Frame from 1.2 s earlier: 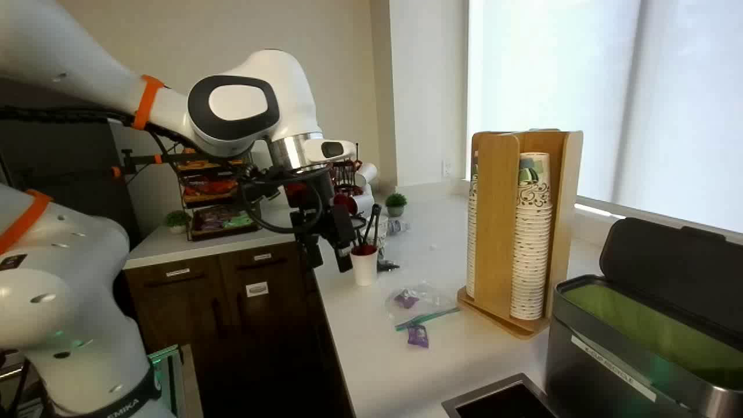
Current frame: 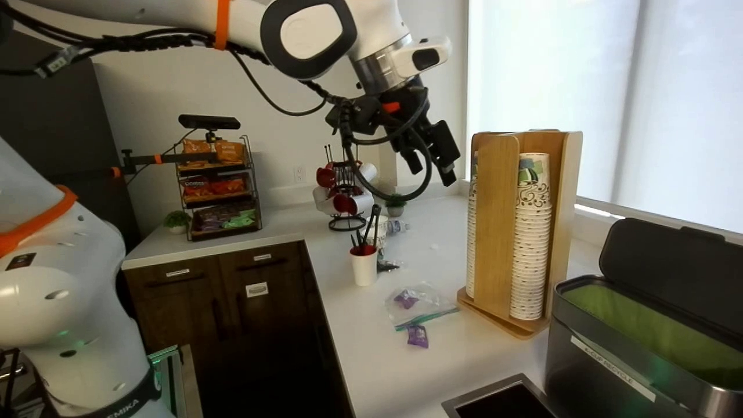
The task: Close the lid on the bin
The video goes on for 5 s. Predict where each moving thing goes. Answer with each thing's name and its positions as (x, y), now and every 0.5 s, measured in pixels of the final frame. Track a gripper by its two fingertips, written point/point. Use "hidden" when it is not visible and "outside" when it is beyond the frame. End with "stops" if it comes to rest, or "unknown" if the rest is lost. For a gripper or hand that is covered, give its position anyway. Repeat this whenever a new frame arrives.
gripper: (449, 184)/(418, 174) (480, 174)/(448, 162) (558, 140)/(515, 137) (617, 158)/(575, 148) (624, 156)/(583, 147) (648, 142)/(602, 136) (655, 145)/(605, 142) (679, 167)/(617, 165) (688, 165)/(625, 164) (692, 168)/(627, 168) (694, 208)/(618, 204)

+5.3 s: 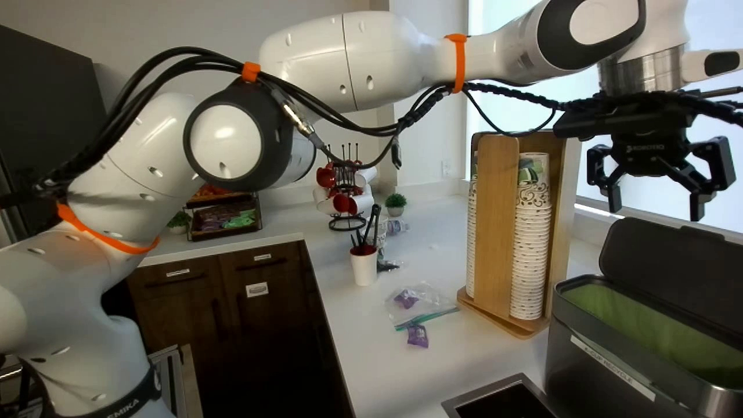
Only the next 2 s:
gripper: (698, 220)/(621, 213) (720, 197)/(646, 192) (724, 203)/(652, 195) (735, 223)/(661, 213) (731, 247)/(657, 235)

